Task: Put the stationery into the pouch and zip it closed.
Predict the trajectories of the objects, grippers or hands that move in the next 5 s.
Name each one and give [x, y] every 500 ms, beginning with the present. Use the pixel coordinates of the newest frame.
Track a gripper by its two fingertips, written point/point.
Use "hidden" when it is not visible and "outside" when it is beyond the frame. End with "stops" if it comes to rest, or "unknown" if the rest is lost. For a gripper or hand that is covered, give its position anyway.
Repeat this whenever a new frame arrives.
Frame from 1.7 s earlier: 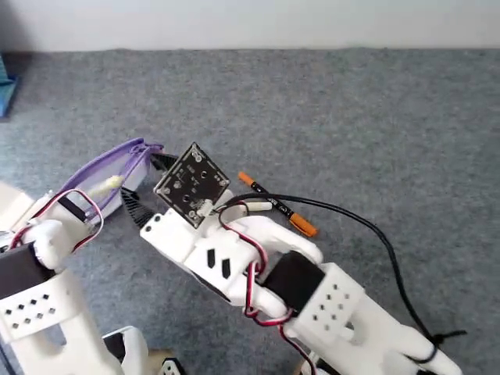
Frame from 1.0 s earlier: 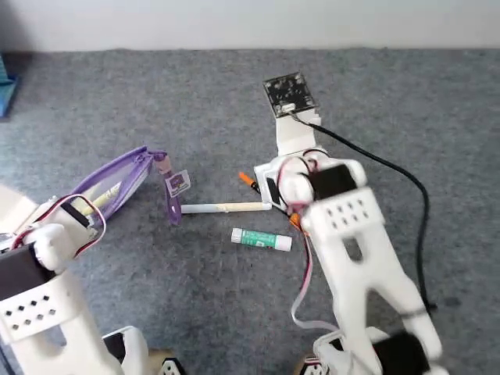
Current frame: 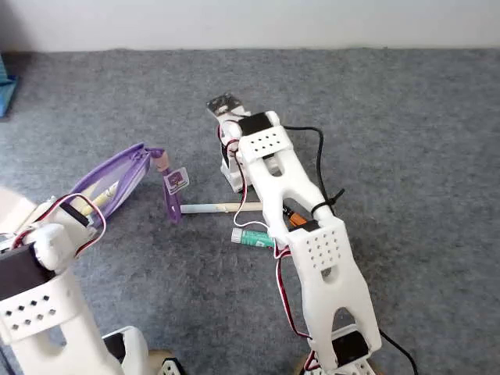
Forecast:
orange and black marker: [277, 200] [271, 189] [261, 189] [210, 198] [175, 207] [140, 184] [94, 154] [109, 184] [98, 200] stops
right gripper: [250, 185]/[260, 177] [248, 167]/[256, 160] [239, 161]/[248, 155] [181, 164]/[195, 155] [144, 173]/[160, 162] [109, 151]/[126, 140] [58, 121]/[77, 108] [115, 172]/[133, 160] [218, 203]/[239, 185] [234, 240]/[252, 220] [229, 245]/[244, 227]

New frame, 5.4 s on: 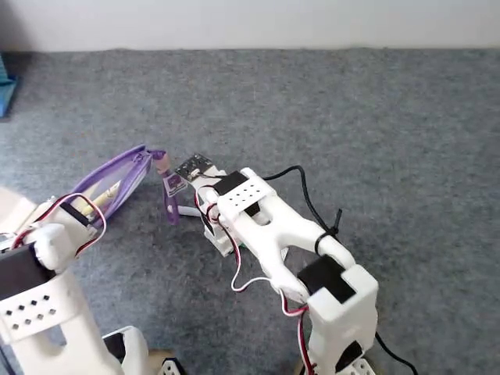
green and white glue stick: [258, 245] [269, 244] [257, 226] [153, 166] [84, 153] [92, 173] [100, 193] [102, 201] stops
cream pen with pale blue cap: [221, 214] [220, 214] [220, 214] hidden hidden hidden hidden [222, 214] [222, 214] [227, 205] [257, 217]
right gripper: [236, 246]/[247, 230] [254, 235]/[266, 226] [242, 218]/[256, 208] [131, 165]/[156, 148] [59, 149]/[87, 131] [81, 153]/[109, 134] [104, 158]/[130, 136] [187, 195]/[209, 174] [236, 222]/[252, 203] [236, 219]/[247, 208] [261, 232]/[270, 225]

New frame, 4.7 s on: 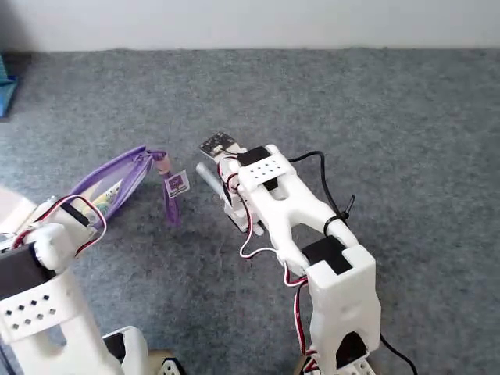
cream pen with pale blue cap: [230, 199] [275, 230] [273, 229] [271, 228] [269, 231] [225, 202] [149, 155] [122, 169] [104, 180] [102, 187] [99, 195]
right gripper: [237, 216]/[245, 209] [277, 243]/[287, 236] [262, 223]/[279, 213] [251, 212]/[264, 201] [248, 209]/[257, 203] [202, 174]/[216, 166] [130, 132]/[151, 121] [104, 154]/[124, 142] [97, 166]/[114, 155] [117, 165]/[131, 155] [137, 163]/[147, 155]

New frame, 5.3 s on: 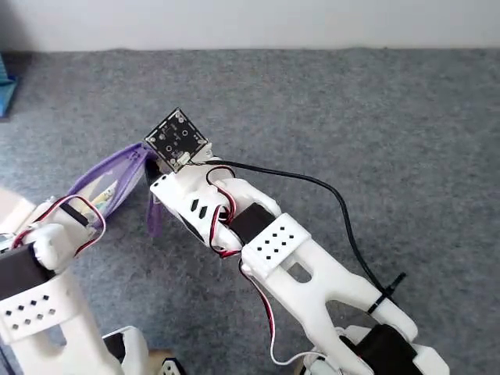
clear pouch with purple zipper: [101, 188] [101, 189] [102, 190] [103, 192] [105, 194] [121, 190] [160, 178] [199, 166] [220, 205] stops
orange and black marker: hidden hidden hidden hidden hidden hidden hidden [174, 162] [207, 197] stops
green and white glue stick: [99, 200] [100, 200] [101, 201] [103, 200] [106, 200] [122, 192] [157, 173] [191, 155] [238, 198] stops
cream pen with pale blue cap: [98, 200] [98, 201] [99, 201] [100, 202] [102, 203] [115, 198] [144, 186] [172, 173] [205, 215] stops
pale yellow pen: [92, 203] [93, 203] [93, 204] [95, 204] [98, 204] [114, 196] [150, 175] [185, 153] [223, 190] stops
pale green eraser: hidden hidden hidden hidden hidden hidden hidden [172, 120] [227, 152] stops
left gripper: [70, 218]/[77, 224] [70, 218]/[77, 224] [70, 218]/[77, 224] [70, 218]/[77, 224] [70, 218]/[77, 224] [86, 208]/[103, 212] [126, 184]/[170, 182] [166, 159]/[236, 152] [141, 159]/[209, 158] [74, 188]/[138, 166] [42, 206]/[94, 177]
right gripper: [149, 162]/[157, 155] [151, 163]/[158, 157] [152, 165]/[159, 158] [157, 169]/[164, 163] [167, 179]/[175, 172] [182, 195]/[191, 188] [204, 220]/[215, 212] [227, 245]/[240, 237] [255, 214]/[268, 207] [253, 260]/[271, 244] [242, 301]/[260, 283]

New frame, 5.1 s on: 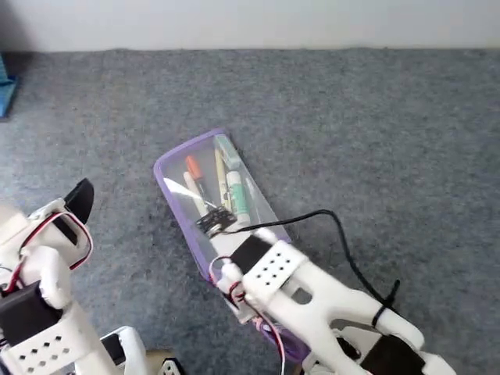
clear pouch with purple zipper: [220, 205] [220, 205] [224, 198] [229, 192] [234, 186] [239, 176] [240, 173] [234, 171] [227, 173] [221, 176] [223, 179]
orange and black marker: [207, 197] [207, 197] [210, 192] [213, 188] [216, 184] [218, 179] [220, 180] [219, 181] hidden hidden hidden
green and white glue stick: [238, 198] [238, 198] [241, 190] [243, 182] [245, 174] [245, 165] [246, 164] [246, 162] hidden hidden [217, 181]
cream pen with pale blue cap: [205, 215] [205, 215] [209, 209] [214, 204] [218, 198] [211, 187] [210, 188] [209, 187] hidden hidden hidden
pale yellow pen: [223, 190] [223, 190] [226, 185] [228, 179] [230, 174] [230, 167] [231, 167] [231, 166] hidden hidden [212, 188]
pale green eraser: [227, 152] [227, 152] [226, 148] [225, 144] [224, 141] [224, 142] [224, 143] [223, 144] hidden hidden hidden
left gripper: [37, 209]/[87, 179] [37, 209]/[87, 179] [64, 212]/[118, 191] [91, 214]/[149, 202] [117, 216]/[180, 214] [165, 203]/[227, 225] [199, 201]/[241, 221] [218, 199]/[235, 206] [211, 202]/[224, 208] [205, 204]/[214, 210] [202, 204]/[212, 211]
right gripper: [239, 309]/[257, 291] [241, 308]/[252, 298] [244, 286]/[255, 277] [247, 264]/[258, 255] [250, 241]/[262, 234] [247, 222]/[260, 215] [248, 220]/[260, 213] [257, 203]/[268, 195] [275, 159]/[285, 150] [293, 115]/[301, 105] [299, 107]/[307, 97]

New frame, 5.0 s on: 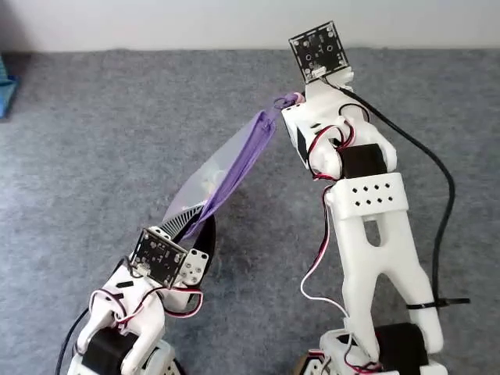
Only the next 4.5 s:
clear pouch with purple zipper: [220, 178] [264, 190] [288, 204] stops
green and white glue stick: [215, 180] [252, 188] [278, 199] stops
pale yellow pen: [209, 187] [246, 197] [268, 206] stops
pale green eraser: hidden [226, 177] [234, 179] stops
left gripper: [204, 205]/[212, 210] [175, 199]/[221, 216] [139, 203]/[199, 214] [118, 220]/[154, 220] [122, 229]/[128, 229] [127, 239]/[133, 240] [132, 249]/[138, 249] stops
right gripper: [297, 105]/[305, 95] [330, 133]/[347, 127] [344, 160]/[373, 155] [347, 191]/[371, 189] [345, 221]/[360, 219] [335, 239]/[344, 239] [333, 259]/[341, 258] [332, 266]/[340, 265] stops

